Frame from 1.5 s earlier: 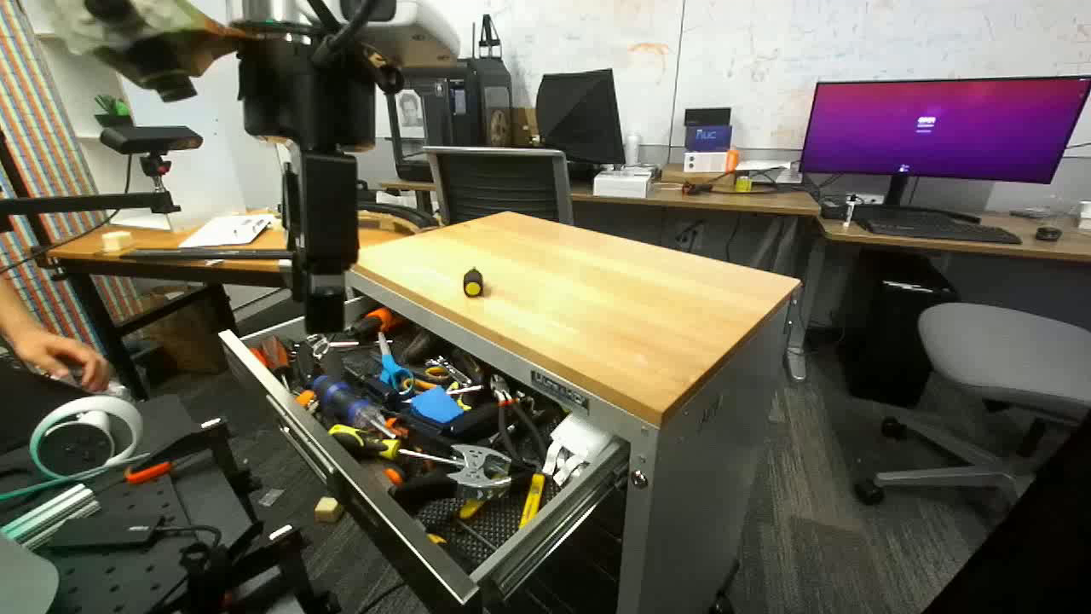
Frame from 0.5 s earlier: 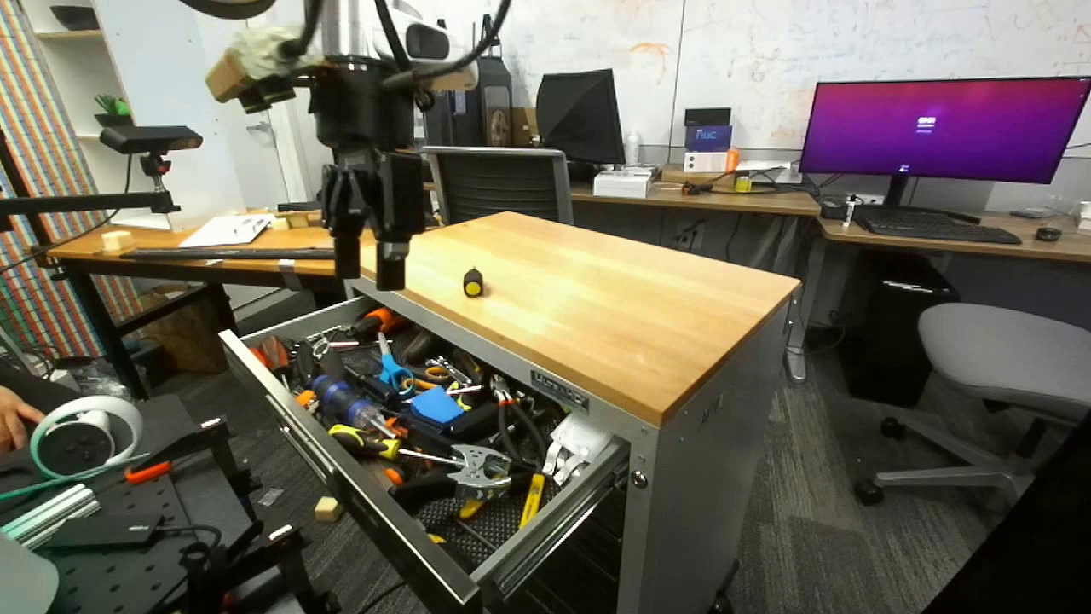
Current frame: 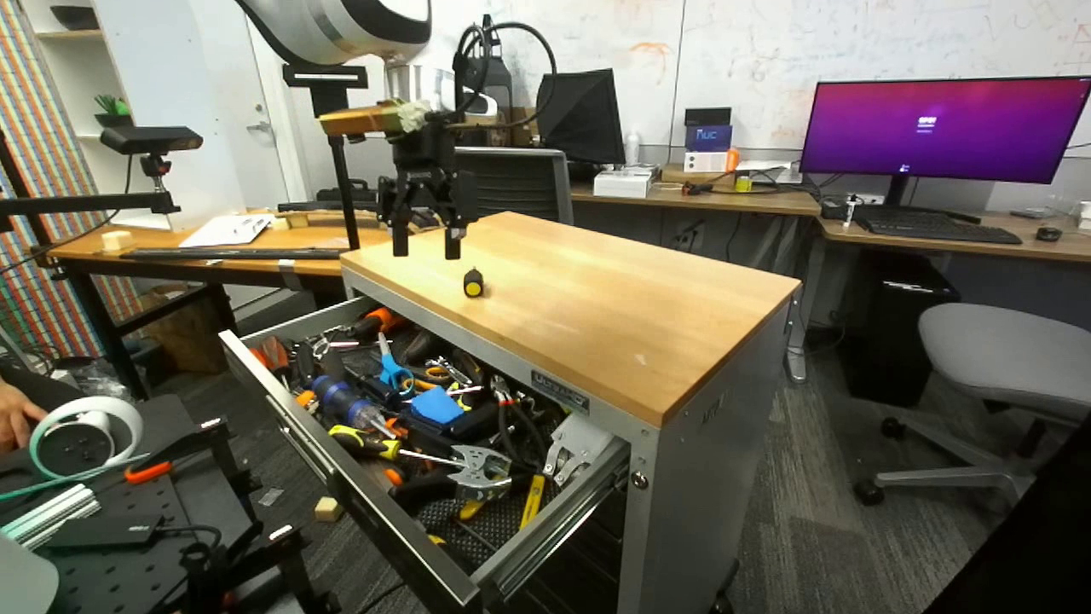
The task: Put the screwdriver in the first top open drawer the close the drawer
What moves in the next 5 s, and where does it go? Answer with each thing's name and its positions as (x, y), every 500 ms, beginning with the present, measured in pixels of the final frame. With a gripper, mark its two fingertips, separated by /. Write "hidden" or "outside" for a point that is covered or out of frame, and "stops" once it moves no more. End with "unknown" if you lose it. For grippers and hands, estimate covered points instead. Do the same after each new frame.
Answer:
black and yellow screwdriver: (472, 281) (474, 280) (476, 279) (477, 278) (468, 284) (456, 292) (405, 319) (392, 363) (392, 363) (397, 361) (414, 353)
gripper: (452, 260)/(403, 258) (472, 277)/(427, 271) (489, 279)/(446, 277) (494, 286)/(459, 286) (491, 288)/(460, 288) (468, 301)/(438, 300) (414, 323)/(381, 320) (368, 368)/(331, 359) (287, 460)/(271, 439) (294, 451)/(290, 446) (319, 434)/(319, 434)

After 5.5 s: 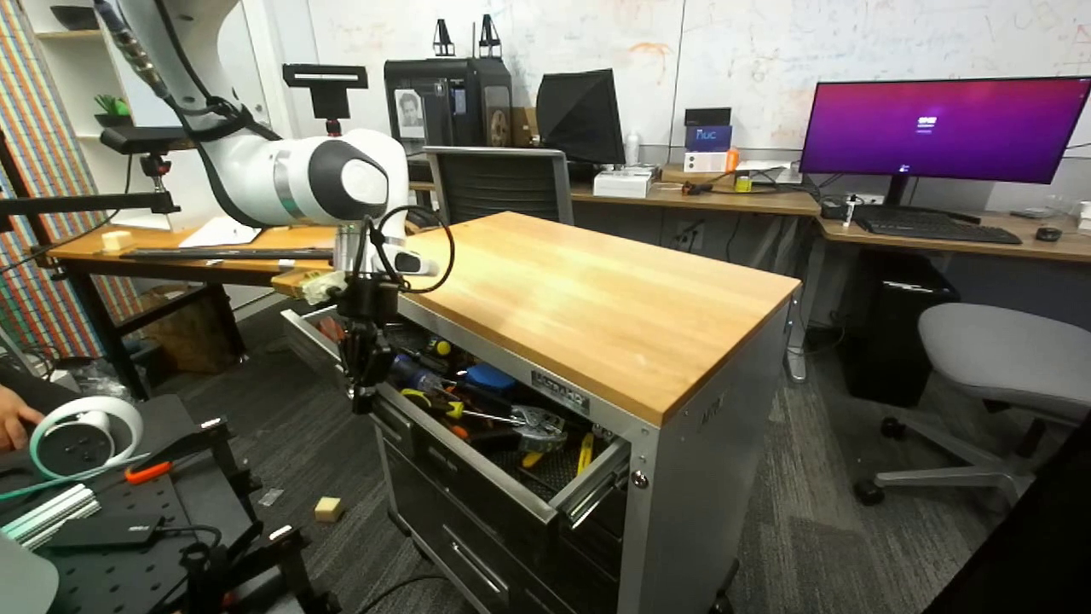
metal tool drawer: (459, 404) (460, 403) (460, 403) (459, 404) (459, 404) (459, 404) (461, 403) (475, 395) (489, 385) stops
gripper: (364, 414)/(364, 413) (369, 410)/(369, 410) (370, 410)/(369, 409) (353, 387)/(353, 387) (354, 358)/(354, 358) (335, 371)/(334, 371) (358, 389)/(358, 389) (387, 376)/(387, 376) (418, 370)/(417, 370) (432, 366)/(432, 366) (443, 346)/(435, 340)

